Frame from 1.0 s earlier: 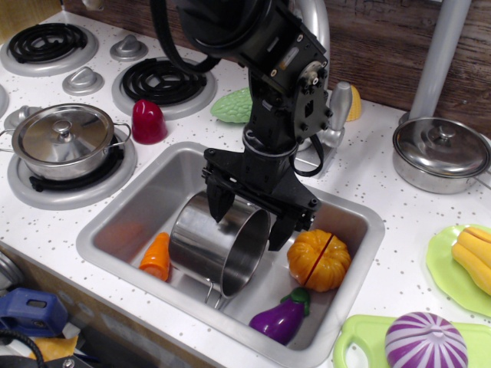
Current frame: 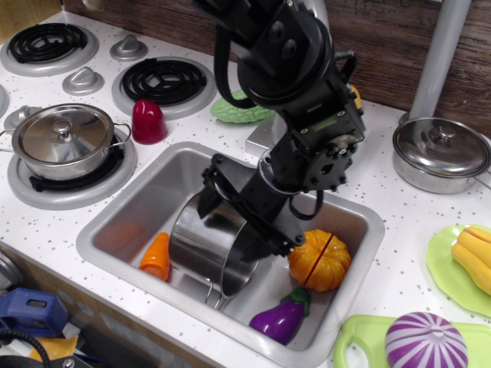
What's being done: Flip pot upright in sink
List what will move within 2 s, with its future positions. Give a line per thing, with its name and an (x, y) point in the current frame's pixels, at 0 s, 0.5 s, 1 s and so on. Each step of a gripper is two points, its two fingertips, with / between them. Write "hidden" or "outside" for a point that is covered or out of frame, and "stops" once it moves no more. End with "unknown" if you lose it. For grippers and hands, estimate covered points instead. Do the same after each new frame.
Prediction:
tall steel pot: (219, 244) (216, 244) (209, 237) (227, 246) (241, 254)
black gripper: (202, 216)/(242, 261) (195, 203)/(225, 248) (186, 201)/(207, 223) (189, 216)/(205, 229) (199, 222)/(213, 234)

